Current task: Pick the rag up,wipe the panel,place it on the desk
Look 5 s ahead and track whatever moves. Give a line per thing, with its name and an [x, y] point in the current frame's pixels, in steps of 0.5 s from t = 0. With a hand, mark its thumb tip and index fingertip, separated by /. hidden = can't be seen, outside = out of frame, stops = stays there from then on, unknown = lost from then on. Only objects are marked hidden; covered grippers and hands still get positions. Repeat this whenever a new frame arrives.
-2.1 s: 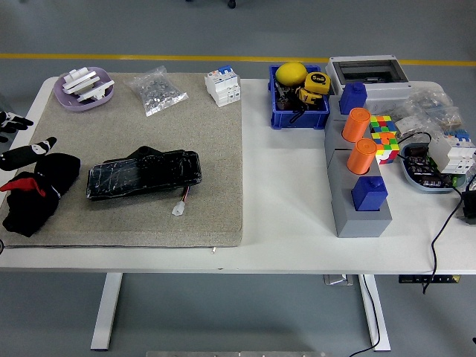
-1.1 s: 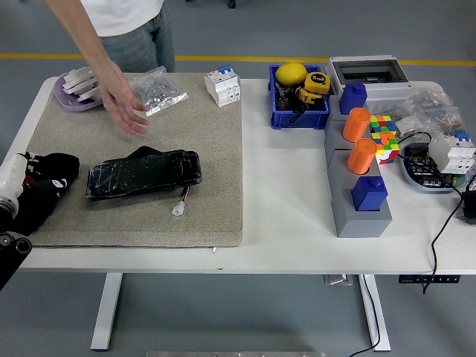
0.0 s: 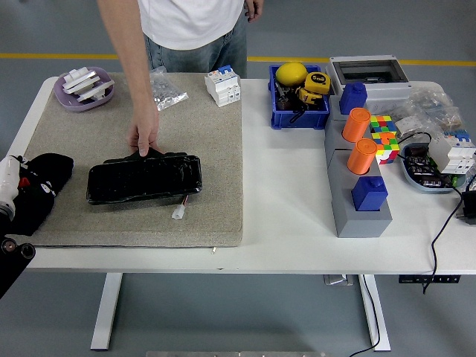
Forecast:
black rag with red patch: [35, 192] [26, 178] [51, 187] [88, 194] [118, 193] [156, 192] [173, 191] [152, 189] [118, 185] [91, 186] [78, 188]
white and black robot hand: [54, 192]/[34, 170] [43, 177]/[23, 154] [67, 185]/[48, 161] [104, 194]/[88, 168] [136, 194]/[123, 168] [172, 195]/[164, 168] [187, 196]/[180, 168] [167, 193]/[157, 166] [133, 187]/[119, 161] [106, 187]/[91, 162] [93, 188]/[78, 162]

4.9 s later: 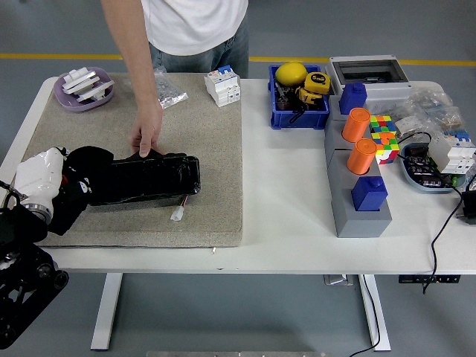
black rag with red patch: [74, 188] [92, 186] [132, 182] [169, 185] [161, 187] [129, 187] [106, 189] [82, 192] [78, 190] [106, 188] [150, 187]
white and black robot hand: [89, 188]/[74, 163] [108, 185]/[94, 160] [147, 183]/[138, 158] [184, 189]/[177, 163] [176, 192]/[168, 164] [144, 190]/[133, 164] [121, 189]/[108, 166] [98, 193]/[83, 169] [94, 191]/[79, 167] [122, 190]/[110, 165] [165, 192]/[157, 166]

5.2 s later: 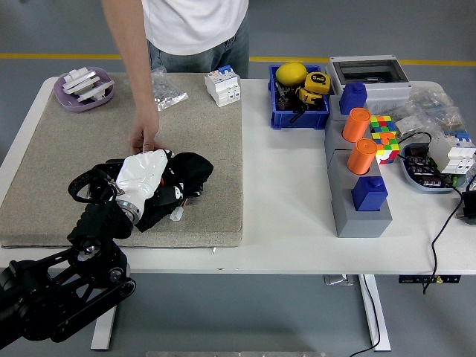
black rag with red patch: [168, 187] [155, 187] [120, 187] [90, 187] [68, 188] [42, 181] [37, 181] [45, 187] stops
white and black robot hand: [182, 193]/[176, 166] [170, 192]/[163, 166] [136, 190]/[127, 164] [106, 188]/[94, 164] [83, 188]/[70, 164] [58, 179]/[42, 157] [53, 178]/[37, 157] [61, 184]/[46, 161] [59, 184]/[47, 157] [63, 179]/[51, 156] [63, 168]/[46, 147]
human hand on the left: [147, 158]/[166, 151] [147, 158]/[166, 151] [145, 158]/[166, 152] [145, 157]/[167, 152] [144, 157]/[167, 152] [152, 142]/[170, 140] [159, 78]/[161, 89] [100, 56]/[95, 63] outside outside outside

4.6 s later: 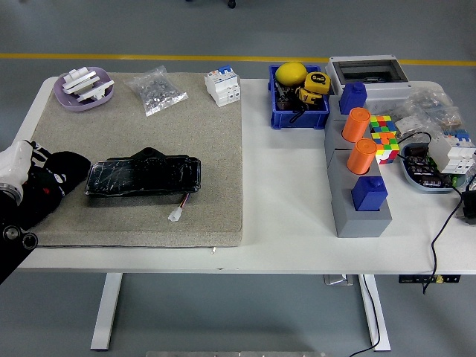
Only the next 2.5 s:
white and black robot hand: [65, 178]/[51, 155] [62, 166]/[45, 145] [61, 147]/[39, 128] [66, 103]/[42, 89] [64, 76]/[59, 69] [62, 76]/[65, 68]

